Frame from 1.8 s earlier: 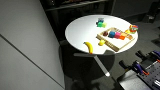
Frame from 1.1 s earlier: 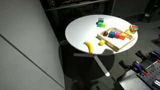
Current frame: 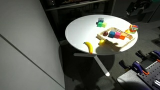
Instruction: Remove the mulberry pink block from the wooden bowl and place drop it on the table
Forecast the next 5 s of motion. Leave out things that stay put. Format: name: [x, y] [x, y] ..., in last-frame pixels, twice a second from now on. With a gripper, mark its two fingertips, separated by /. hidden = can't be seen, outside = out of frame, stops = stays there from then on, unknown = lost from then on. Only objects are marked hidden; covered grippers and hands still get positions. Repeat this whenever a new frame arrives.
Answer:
black robot gripper: [128, 17]/[139, 14] [124, 21]/[134, 17] [123, 23]/[133, 19] [122, 24]/[132, 20] [122, 25]/[131, 21] [120, 27]/[128, 24] [117, 30]/[124, 26] [116, 31]/[122, 28] [115, 33]/[120, 30] [116, 34]/[120, 32] [115, 34]/[120, 32]

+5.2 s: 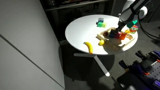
mulberry pink block: [118, 35] [118, 35] [118, 35] [118, 34] [118, 33] [118, 32] [120, 27] [121, 26] [118, 27] stops
black robot gripper: [115, 34]/[120, 32] [115, 34]/[120, 32] [116, 34]/[120, 32] [116, 34]/[120, 32] [115, 33]/[119, 31] [115, 32]/[119, 30] [117, 27]/[122, 25] [118, 25]/[123, 24] [117, 26]/[124, 24] [116, 26]/[123, 24] [118, 27]/[125, 24]

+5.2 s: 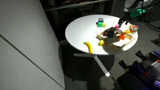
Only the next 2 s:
black robot gripper: [120, 27]/[126, 24] [123, 26]/[130, 23] [127, 24]/[134, 20] [130, 21]/[137, 17] [131, 20]/[139, 16]

